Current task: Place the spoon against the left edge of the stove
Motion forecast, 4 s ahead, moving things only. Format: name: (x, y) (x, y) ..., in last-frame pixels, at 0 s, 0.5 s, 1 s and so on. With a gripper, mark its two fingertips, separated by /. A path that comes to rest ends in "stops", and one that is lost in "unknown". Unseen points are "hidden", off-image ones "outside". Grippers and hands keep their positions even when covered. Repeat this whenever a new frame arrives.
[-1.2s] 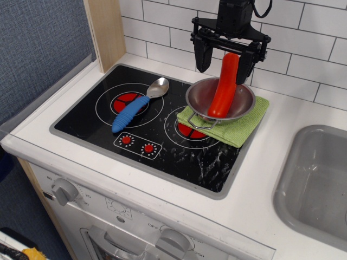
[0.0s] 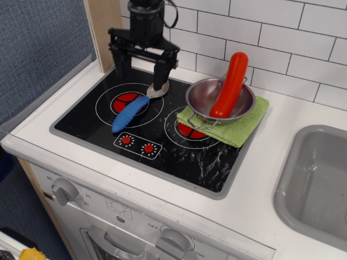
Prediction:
blue-handled spoon: (139, 105) (139, 105) (139, 105) (127, 103) (107, 100) (89, 95) (78, 102) (77, 105) (77, 106)
black robot gripper: (121, 77)/(157, 90) (126, 89)/(154, 98) (132, 100)/(151, 107) (122, 102)/(138, 107) (101, 96)/(118, 102) (84, 93)/(100, 98) (74, 100)/(89, 106) (70, 104)/(93, 110) (63, 101)/(95, 109)

